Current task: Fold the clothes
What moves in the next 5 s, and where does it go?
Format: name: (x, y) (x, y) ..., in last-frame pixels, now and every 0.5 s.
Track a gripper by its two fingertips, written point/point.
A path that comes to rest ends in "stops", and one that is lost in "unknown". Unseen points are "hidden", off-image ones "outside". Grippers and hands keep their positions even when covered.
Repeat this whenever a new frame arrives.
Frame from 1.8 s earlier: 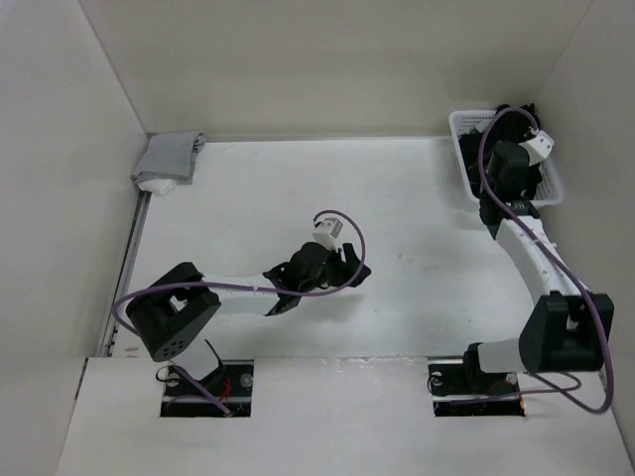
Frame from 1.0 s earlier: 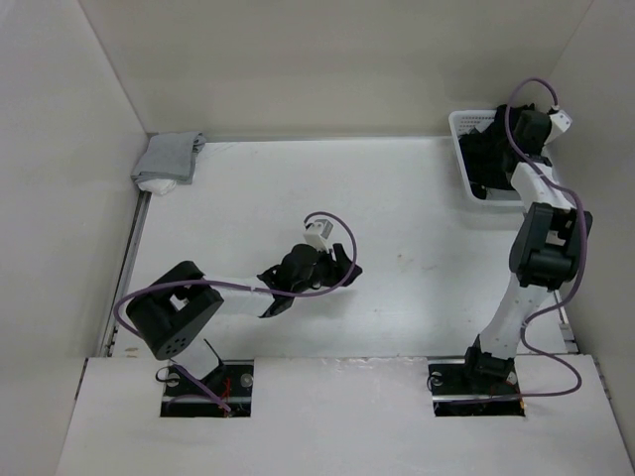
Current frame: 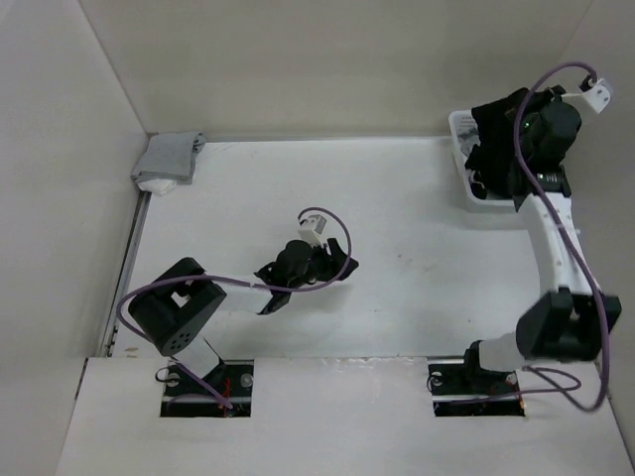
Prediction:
black tank top: (506, 137) (426, 188) (348, 238) (346, 234) (346, 234) (345, 226) (339, 233) (316, 239) (307, 241) (307, 240) (322, 215)
robot's left gripper: (342, 261)/(356, 262) (292, 227)/(305, 224) (243, 238)/(254, 230) (305, 289)/(313, 289) (319, 290)/(332, 292) (319, 270)/(321, 270) (268, 238)/(271, 236) (232, 224)/(234, 223) (228, 239)/(230, 237) (233, 238)/(234, 236) (239, 229)/(240, 227)
robot's right gripper: (525, 90)/(525, 90) (469, 82)/(469, 82) (340, 142)/(343, 142) (378, 189)/(378, 189) (393, 236)/(393, 236) (397, 249)/(406, 253) (387, 252)/(392, 255) (385, 244)/(394, 249) (364, 286)/(373, 288) (351, 298)/(353, 298) (358, 265)/(358, 265)

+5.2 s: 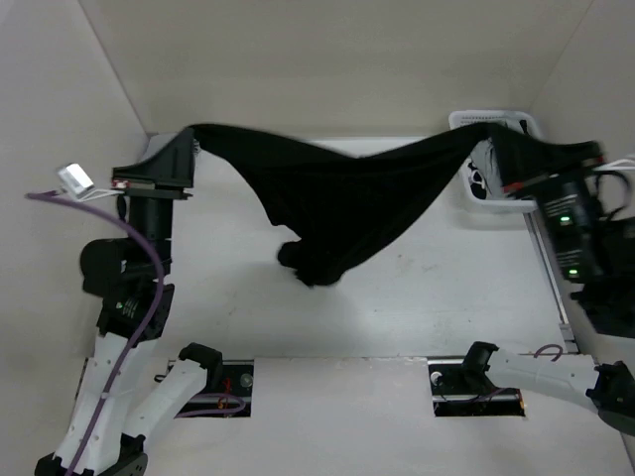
black tank top: (335, 193) (300, 223) (314, 160) (317, 103) (322, 220) (313, 251) (313, 224) (318, 197) (322, 197) (314, 184) (321, 101)
robot's left gripper: (188, 128)/(190, 127) (152, 91)/(153, 90) (206, 94)/(208, 92) (169, 65)/(171, 63) (221, 227)/(223, 226) (223, 254)/(225, 252) (234, 187)/(236, 185) (148, 108)/(149, 106) (157, 87)/(159, 85) (212, 80)/(215, 77) (185, 61)/(187, 59)
robot's right gripper: (491, 117)/(491, 117) (479, 59)/(479, 59) (395, 60)/(395, 60) (460, 30)/(460, 30) (412, 256)/(412, 256) (389, 305)/(389, 305) (395, 186)/(395, 186) (498, 100)/(498, 100) (476, 67)/(476, 67) (407, 53)/(407, 53) (443, 40)/(443, 40)

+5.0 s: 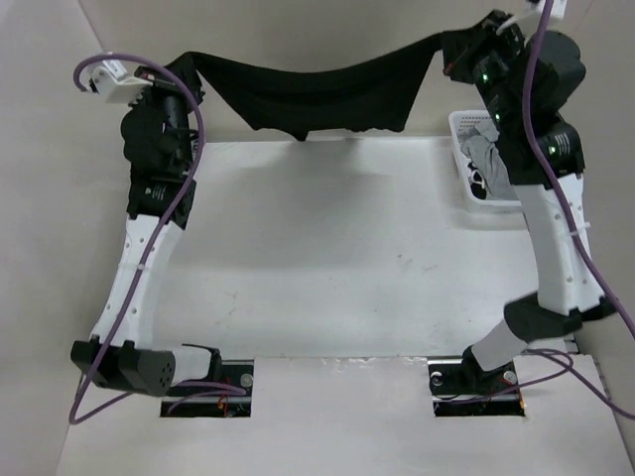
black tank top: (321, 97) (314, 204) (300, 241) (296, 223) (297, 199) (298, 196) (298, 196) (298, 196) (298, 196) (300, 208) (306, 231)
robot's left gripper: (184, 56)/(187, 53) (208, 210)/(210, 208) (209, 257)/(211, 255) (217, 184)/(219, 182) (210, 180)/(215, 172) (209, 246)/(215, 234) (216, 235)/(220, 225) (218, 228)/(219, 226) (219, 228)/(219, 226) (203, 193)/(204, 191) (186, 202)/(187, 200)
robot's right gripper: (443, 31)/(443, 31) (396, 239)/(396, 239) (379, 305)/(379, 305) (372, 173)/(372, 173) (373, 161)/(380, 165) (372, 237)/(372, 237) (370, 241)/(373, 242) (370, 243)/(377, 248) (370, 238)/(370, 238) (384, 208)/(384, 208) (425, 219)/(425, 219)

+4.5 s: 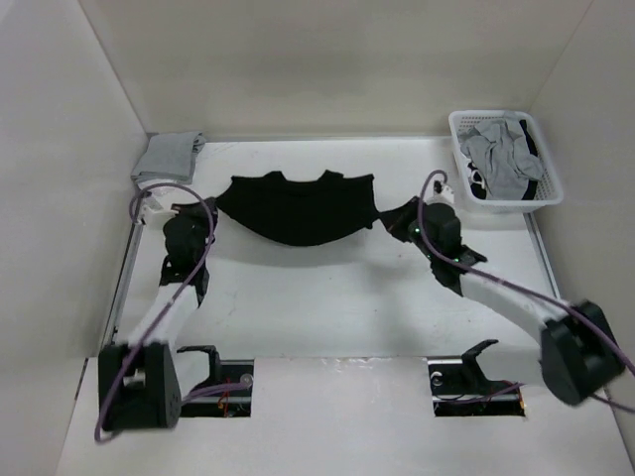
black tank top: (300, 208) (306, 232) (312, 255) (321, 223) (322, 233) (322, 239) (321, 240) (335, 239) (365, 238) (358, 238) (351, 238)
robot's left gripper: (210, 200)/(211, 198) (182, 199)/(184, 197) (226, 209)/(228, 206) (233, 177)/(234, 175) (232, 217)/(233, 215) (230, 251)/(233, 247) (257, 233)/(261, 230) (278, 236)/(283, 233) (297, 237)/(303, 235) (274, 229)/(279, 226) (271, 233)/(276, 229)
robot's right gripper: (379, 214)/(379, 214) (429, 216)/(429, 216) (399, 210)/(399, 210) (407, 176)/(407, 176) (412, 229)/(412, 229) (405, 259)/(406, 260) (398, 250)/(406, 256) (396, 241)/(396, 241) (426, 210)/(426, 210) (346, 216)/(346, 216) (310, 235)/(314, 234)

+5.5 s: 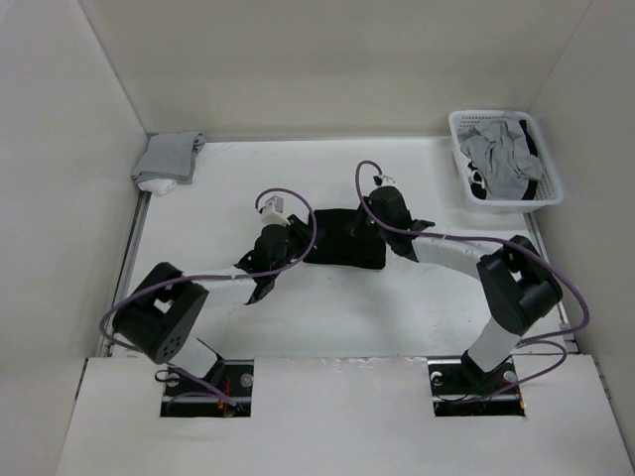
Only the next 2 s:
robot's left gripper: (318, 233)/(323, 231) (315, 253)/(319, 251) (308, 262)/(314, 259) (266, 233)/(280, 227) (234, 250)/(247, 240)
robot's right gripper: (344, 226)/(344, 226) (323, 218)/(323, 218) (326, 205)/(326, 205) (356, 192)/(365, 196) (407, 213)/(418, 219)

